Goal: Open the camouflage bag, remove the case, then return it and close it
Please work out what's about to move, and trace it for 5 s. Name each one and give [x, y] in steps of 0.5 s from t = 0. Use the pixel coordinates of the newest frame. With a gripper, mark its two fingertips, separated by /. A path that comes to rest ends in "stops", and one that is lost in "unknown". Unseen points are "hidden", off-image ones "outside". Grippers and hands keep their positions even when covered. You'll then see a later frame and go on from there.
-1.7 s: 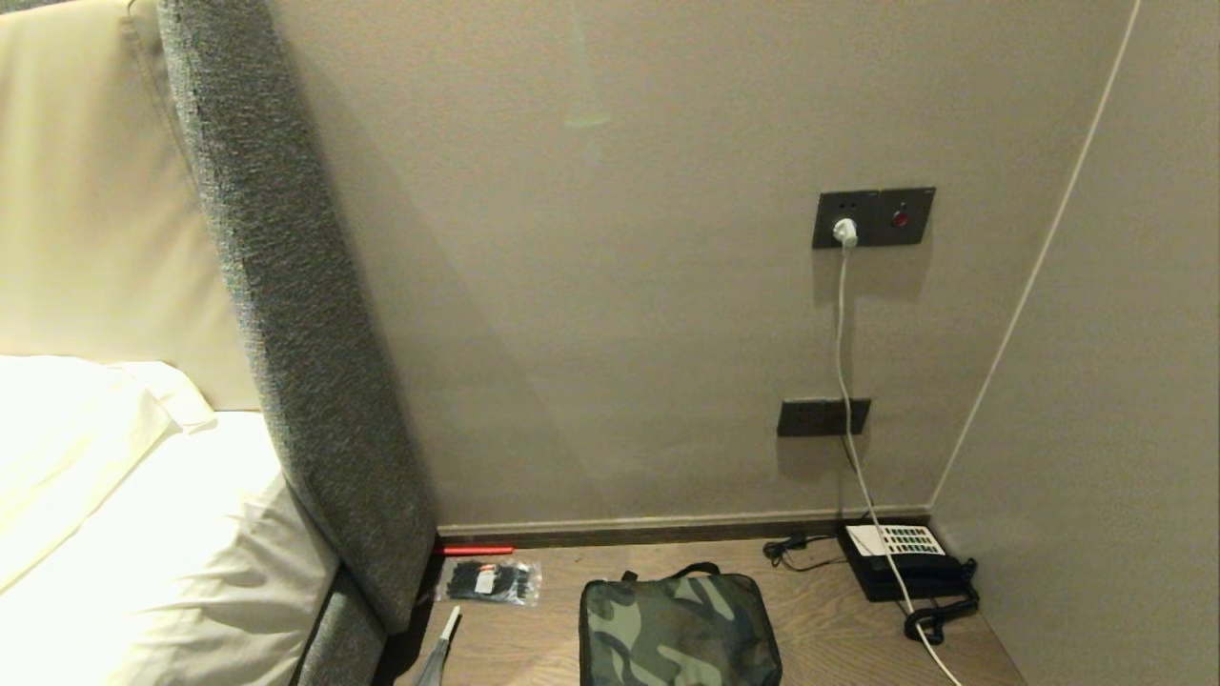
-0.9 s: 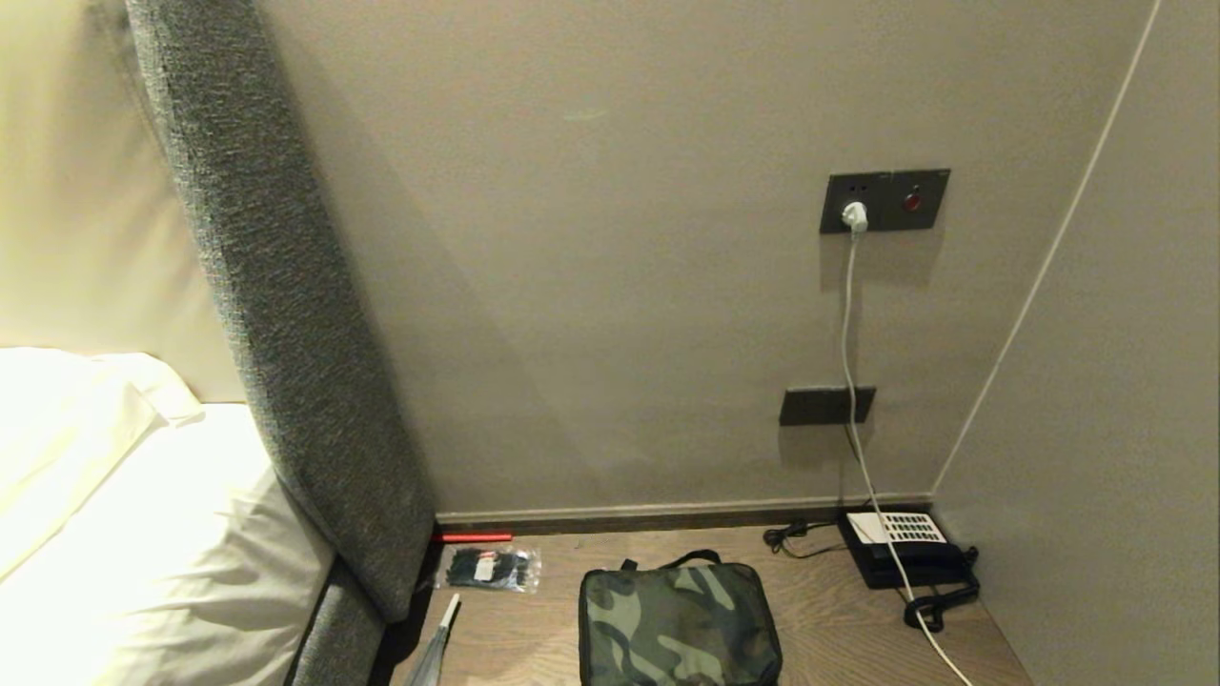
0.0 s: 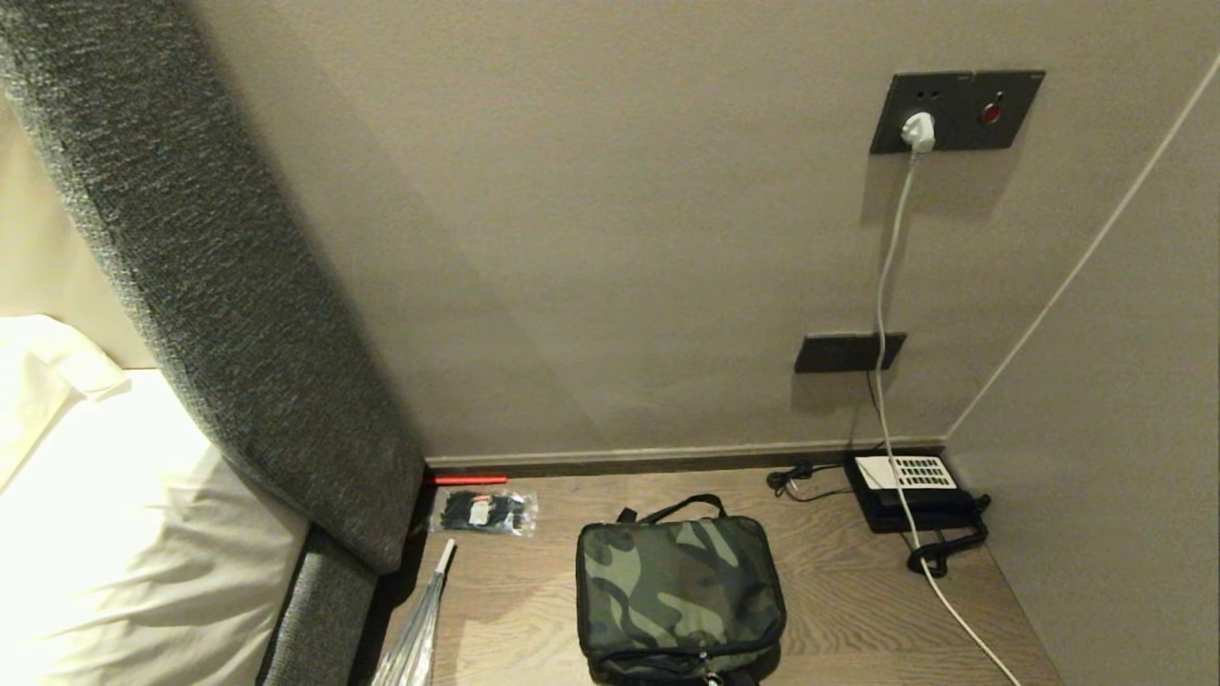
camouflage bag: [681, 600] [682, 581] [684, 558] [685, 535] [688, 516] [691, 499] [693, 489] [693, 466] [692, 455] stops

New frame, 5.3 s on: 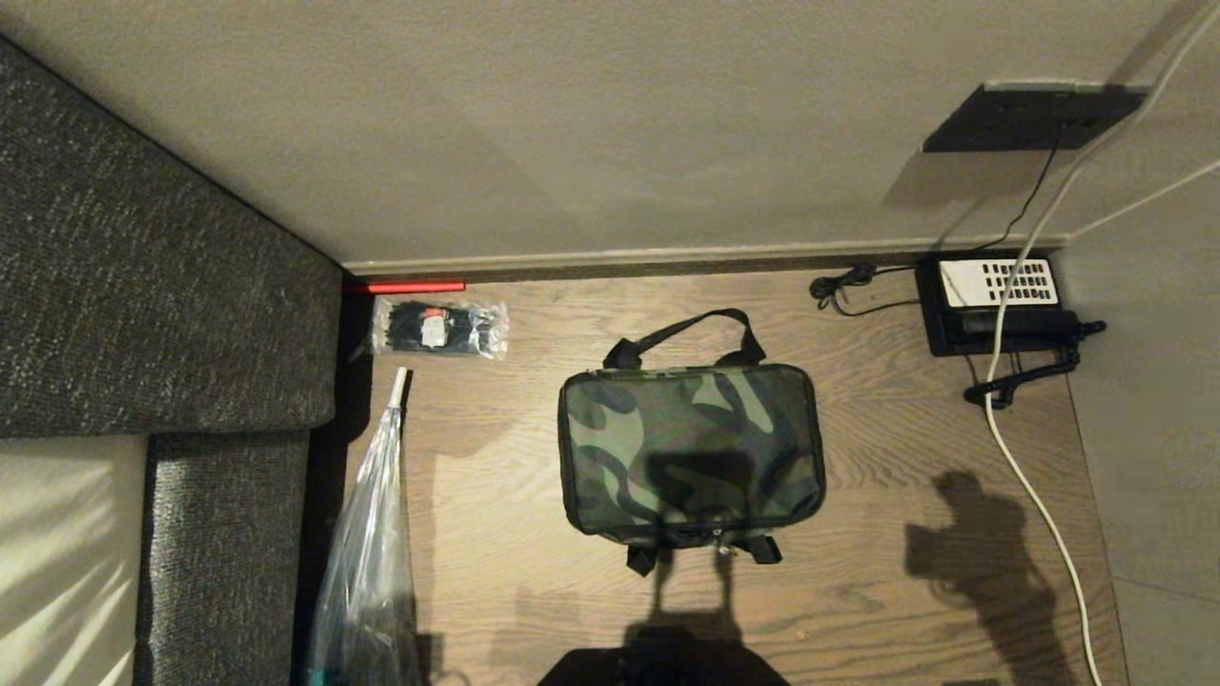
robot's right gripper: outside [915, 477]/[917, 477] [778, 514]/[779, 513] [724, 581]/[758, 563] [688, 566]/[747, 543] [676, 542]/[744, 525] [675, 522]/[745, 512] [686, 513]/[726, 507] [711, 519]/[713, 519] [728, 525]/[730, 524] [741, 526]/[742, 526]

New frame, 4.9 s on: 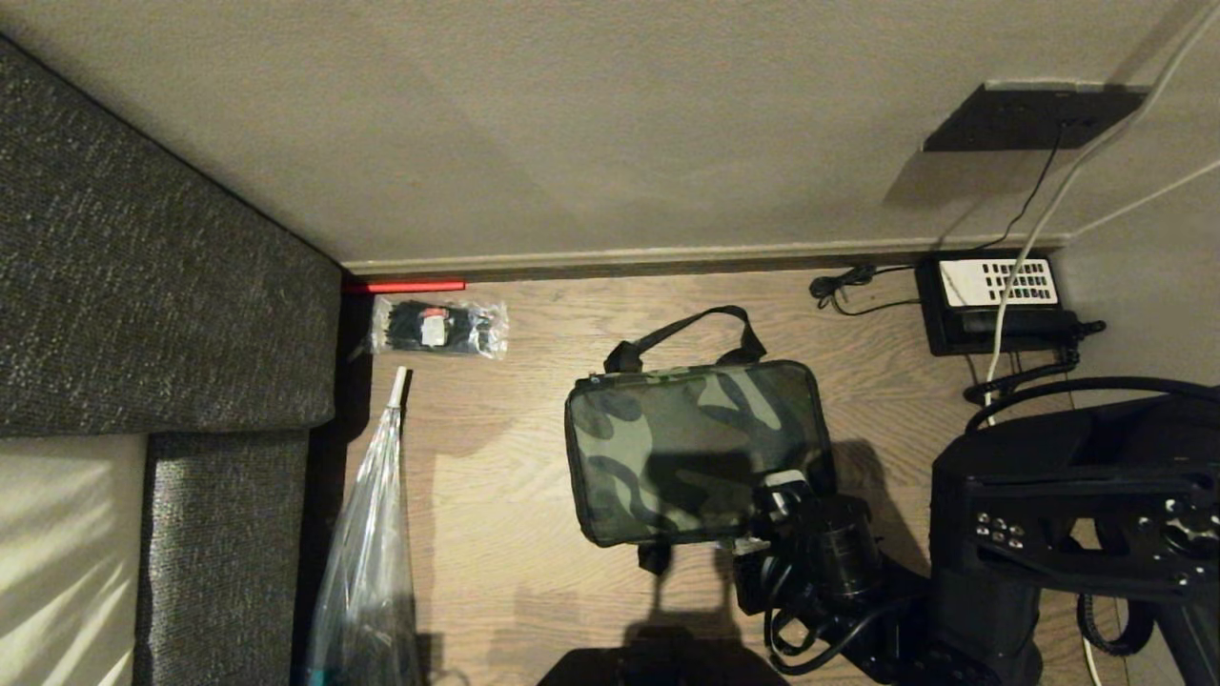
robot's right gripper: [740, 526]/[742, 526] [740, 524]/[741, 523] [762, 521]/[764, 521] [790, 507]/[792, 507] [810, 496]/[811, 495] [828, 488]/[829, 487] [830, 485]/[832, 484] [803, 484]/[837, 473] [798, 523]/[849, 498] [807, 527]/[861, 496] [801, 524]/[858, 493]

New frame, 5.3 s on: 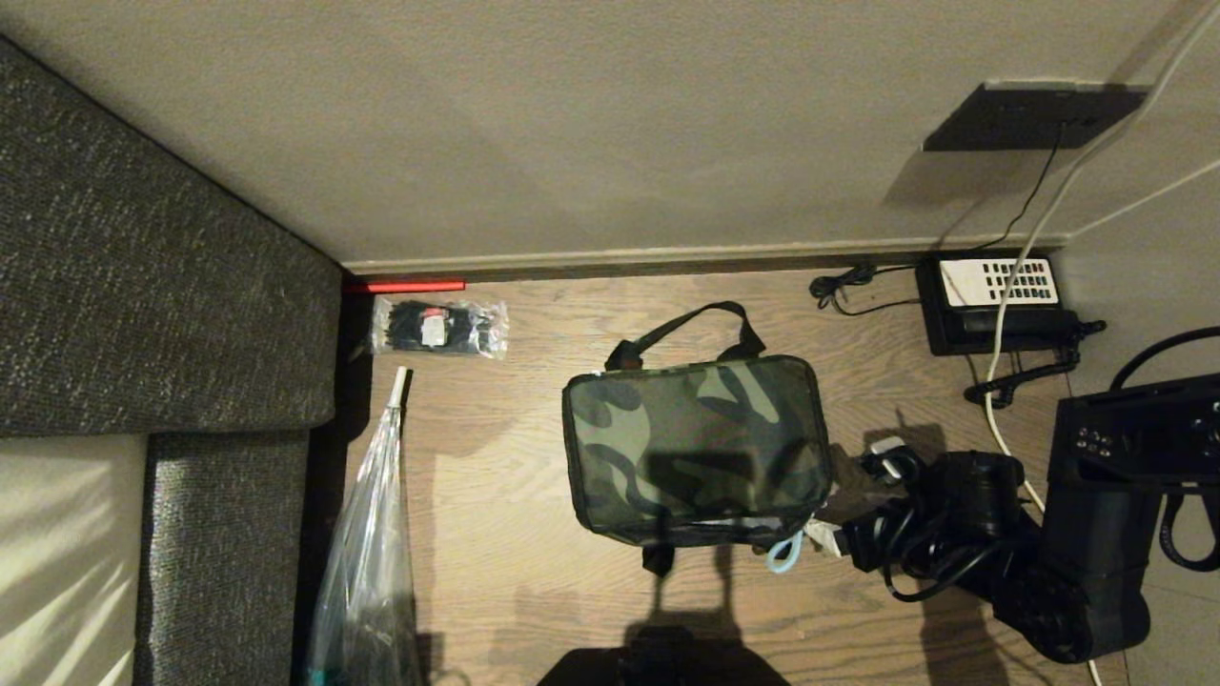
robot's right gripper: [799, 507]/[859, 479] [796, 499]/[857, 471] [814, 487]/[877, 457] [819, 490]/[880, 457] [816, 515]/[867, 466] [827, 536]/[870, 480] [818, 523]/[859, 465] [799, 511]/[842, 462] [790, 508]/[833, 459] stops

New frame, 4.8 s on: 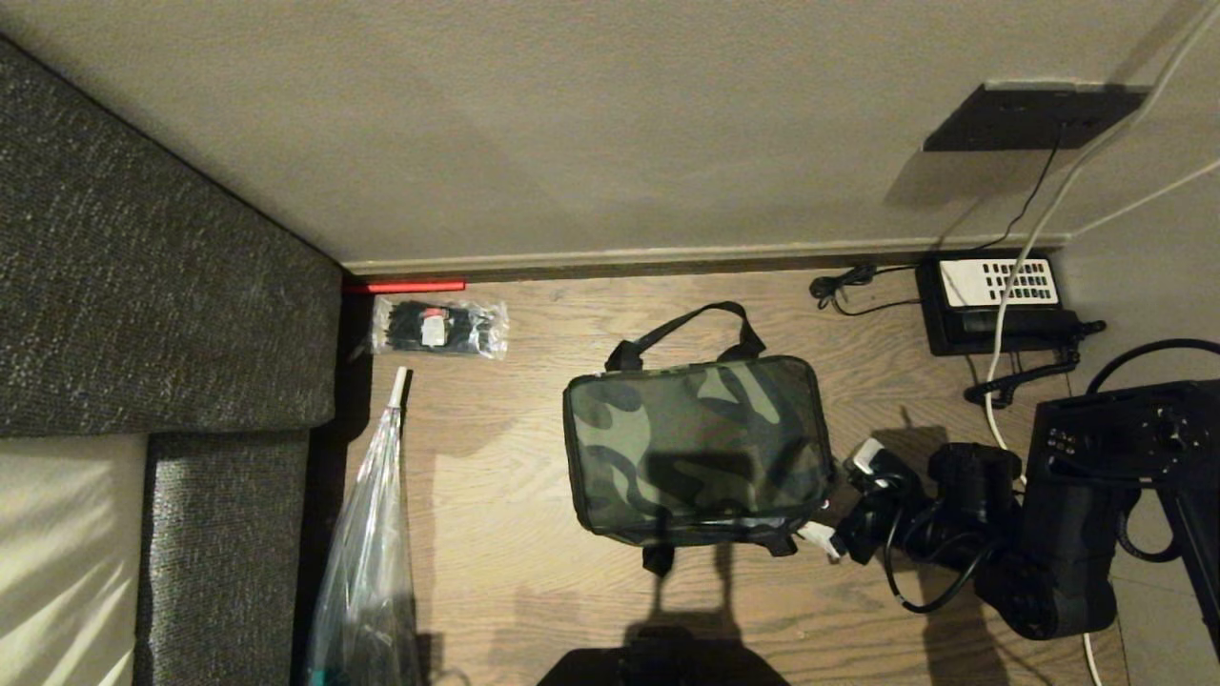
robot's right gripper: [785, 505]/[826, 450] [794, 505]/[827, 464] [809, 483]/[811, 480] [823, 475]/[825, 473] [836, 462]/[839, 459] [843, 454]/[846, 451] [855, 465]/[858, 462] [863, 489]/[866, 486] [866, 499]/[869, 496] [882, 457]/[883, 456] [874, 432]/[875, 431]

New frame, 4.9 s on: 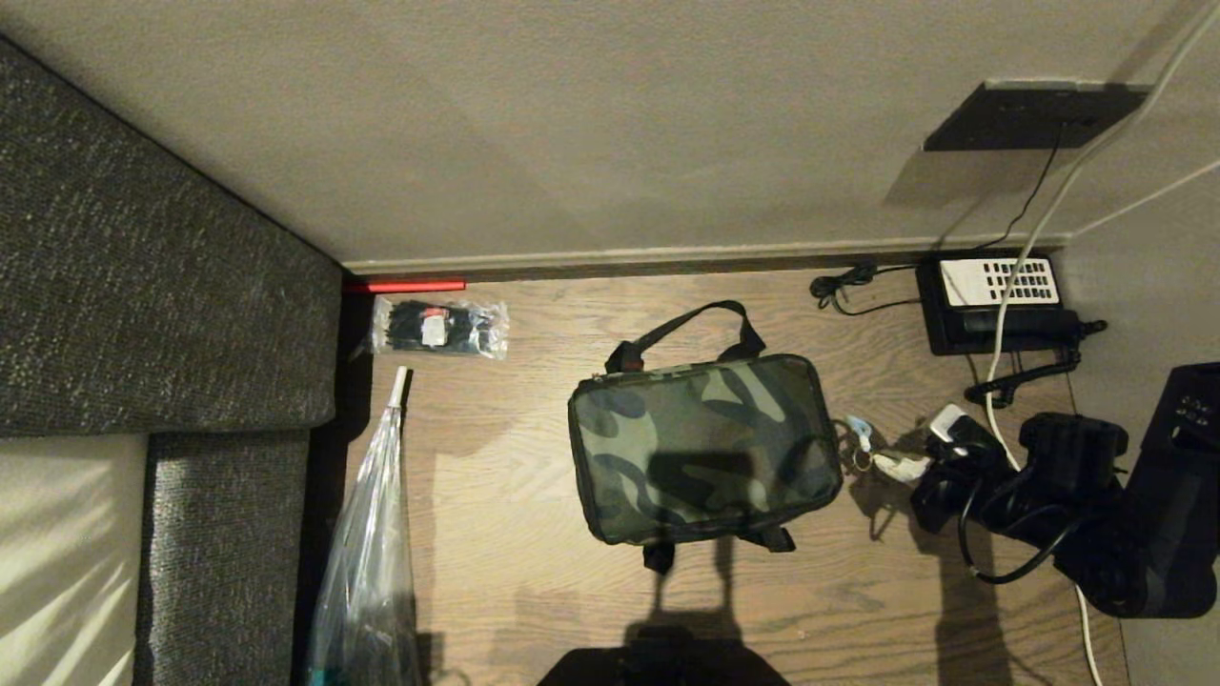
robot's right gripper: [880, 439]/[881, 438] [850, 415]/[851, 414] [838, 393]/[839, 393] [838, 362]/[839, 361] [831, 335]/[832, 334] [820, 309]/[821, 308] [820, 295]/[821, 294] [805, 282]/[806, 281] [813, 317]/[814, 316] [836, 415]/[837, 415] [829, 431]/[836, 429]

